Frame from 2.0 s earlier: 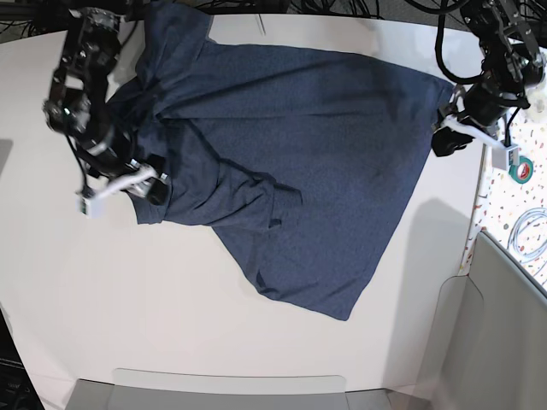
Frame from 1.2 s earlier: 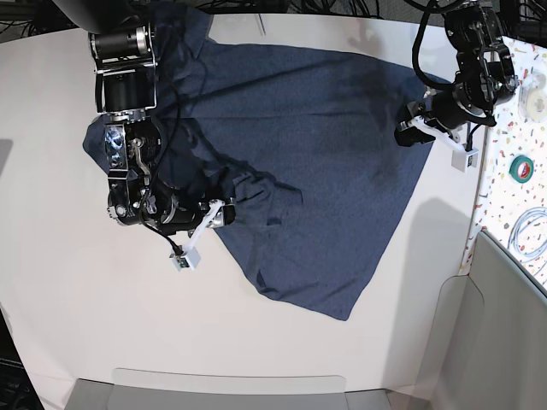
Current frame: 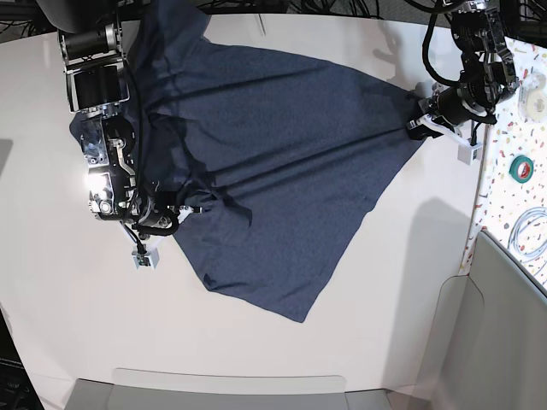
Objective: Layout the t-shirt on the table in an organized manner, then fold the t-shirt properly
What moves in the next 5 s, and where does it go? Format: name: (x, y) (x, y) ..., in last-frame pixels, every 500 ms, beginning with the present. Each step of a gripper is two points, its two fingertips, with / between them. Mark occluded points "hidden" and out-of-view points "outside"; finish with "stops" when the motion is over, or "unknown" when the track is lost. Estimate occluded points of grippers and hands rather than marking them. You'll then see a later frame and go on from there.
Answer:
navy blue t-shirt: (253, 153) (238, 152) (242, 161) (242, 161) (241, 161) (240, 161) (236, 161) (226, 162) (228, 163) (243, 162) (250, 162)
robot's left gripper: (412, 127)/(409, 128) (417, 127)/(414, 128) (419, 128)/(416, 129) (419, 128)/(417, 129) (420, 128)/(417, 129) (420, 128)/(417, 129) (420, 128)/(417, 129) (420, 126)/(418, 127) (421, 126)/(418, 127) (439, 127)/(436, 129) (418, 204)/(414, 204)
robot's right gripper: (177, 212)/(174, 212) (132, 221)/(129, 221) (78, 242)/(70, 242) (104, 250)/(82, 253) (104, 272)/(83, 273) (104, 254)/(85, 254) (92, 238)/(91, 238) (39, 270)/(38, 270) (45, 309)/(21, 299) (115, 292)/(79, 283) (135, 263)/(95, 257)

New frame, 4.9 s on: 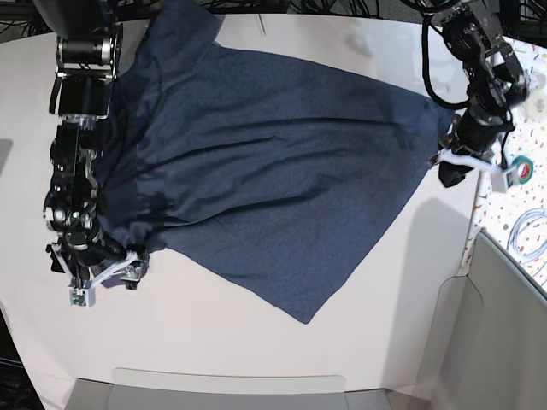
navy blue t-shirt: (250, 162) (250, 162) (250, 162) (250, 162) (250, 162) (245, 158) (239, 153) stops
robot's left gripper: (441, 182)/(438, 183) (355, 262)/(352, 263) (302, 282)/(298, 282) (292, 306)/(288, 306) (315, 285)/(311, 285) (401, 276)/(397, 277) (391, 285)/(387, 285) (351, 262)/(347, 263) (243, 173)/(240, 171) (263, 138)/(260, 137) (297, 122)/(294, 121)
robot's right gripper: (131, 284)/(92, 276) (99, 208)/(99, 208) (82, 147)/(82, 147) (100, 137)/(100, 137) (103, 106)/(103, 106) (81, 85)/(81, 85) (76, 131)/(70, 126) (43, 218)/(42, 218) (76, 256)/(76, 256) (91, 247)/(91, 247) (101, 307)/(101, 307)

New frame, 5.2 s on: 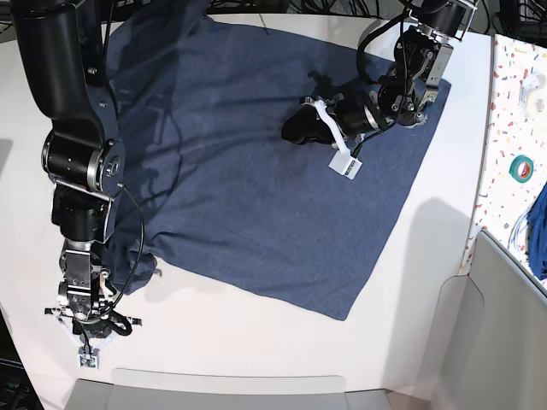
robot's right gripper: (99, 324)/(99, 324) (80, 247)/(79, 247) (72, 193)/(71, 193) (78, 227)/(78, 227) (96, 225)/(96, 225) (67, 262)/(67, 262) (60, 263)/(60, 263) (74, 217)/(74, 217) (66, 234)/(66, 233) (56, 288)/(55, 288) (65, 235)/(64, 235)

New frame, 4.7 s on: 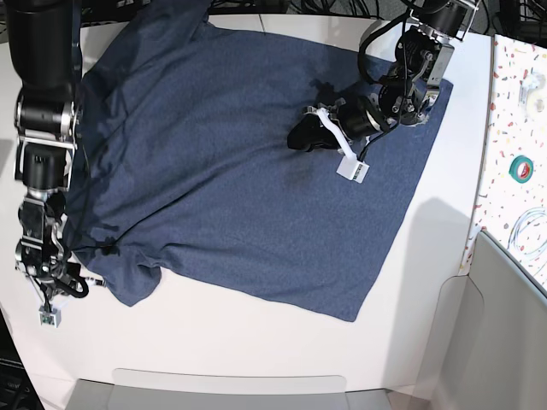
robot's left gripper: (303, 117)/(300, 116) (304, 118)/(301, 117) (304, 117)/(301, 116) (304, 117)/(301, 116) (304, 117)/(301, 117) (306, 117)/(303, 116) (306, 119)/(296, 116) (307, 127)/(296, 124) stops
robot's right gripper: (75, 282)/(75, 282) (63, 221)/(63, 221) (70, 220)/(69, 220) (89, 226)/(88, 226) (77, 231)/(77, 230) (50, 258)/(50, 258) (75, 269)/(67, 266) (50, 147)/(41, 141) (71, 97)/(61, 90) (107, 84)/(95, 80) (109, 83)/(98, 80)

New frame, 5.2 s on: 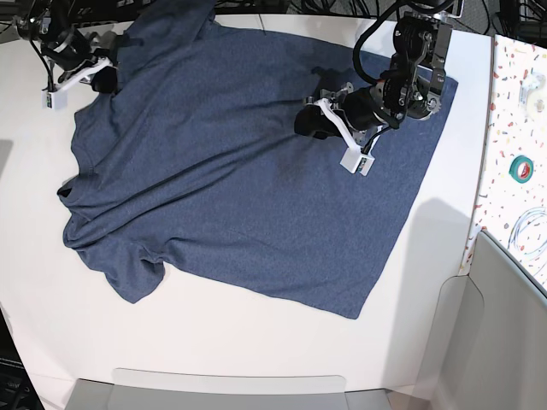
navy blue t-shirt: (251, 157) (251, 157) (215, 155) (215, 155) (215, 155) (215, 155) (215, 155) (215, 155) (215, 155) (211, 159) (208, 180)
robot's left gripper: (305, 130)/(294, 126) (345, 170)/(333, 168) (357, 152)/(346, 150) (434, 123)/(420, 124) (441, 78)/(435, 86) (433, 45)/(425, 51) (388, 39)/(380, 43) (385, 38)/(384, 38) (380, 51)/(380, 51) (379, 90)/(379, 90) (392, 144)/(392, 143)
robot's right gripper: (117, 84)/(116, 84) (109, 89)/(108, 89) (55, 85)/(54, 85) (56, 81)/(55, 81) (56, 81)/(55, 81) (56, 81)/(55, 81) (63, 84)/(62, 84) (64, 83)/(62, 83) (63, 79)/(62, 79) (56, 95)/(54, 95) (50, 142)/(49, 142)

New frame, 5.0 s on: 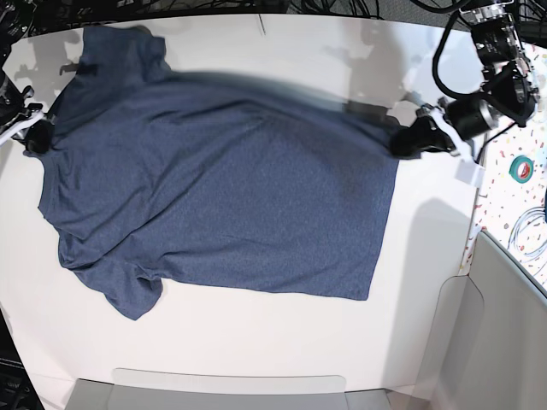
navy blue t-shirt: (208, 180) (211, 204) (211, 204) (210, 203) (210, 202) (210, 202) (210, 202) (210, 202) (214, 211) stops
robot's left gripper: (392, 144)/(392, 143) (417, 157)/(417, 157) (421, 171)/(421, 171) (410, 176)/(409, 176) (410, 166)/(399, 167) (409, 158)/(398, 159) (408, 160)/(398, 161) (409, 160)/(398, 161) (408, 155)/(398, 156) stops
robot's right gripper: (50, 142)/(49, 142) (41, 146)/(39, 145) (60, 141)/(60, 140) (63, 136)/(62, 135) (69, 143)/(62, 136) (46, 130)/(39, 119) (109, 100)/(101, 91) (134, 95)/(134, 95) (145, 169)/(145, 169) (153, 205)/(151, 204) (140, 229)/(126, 215)

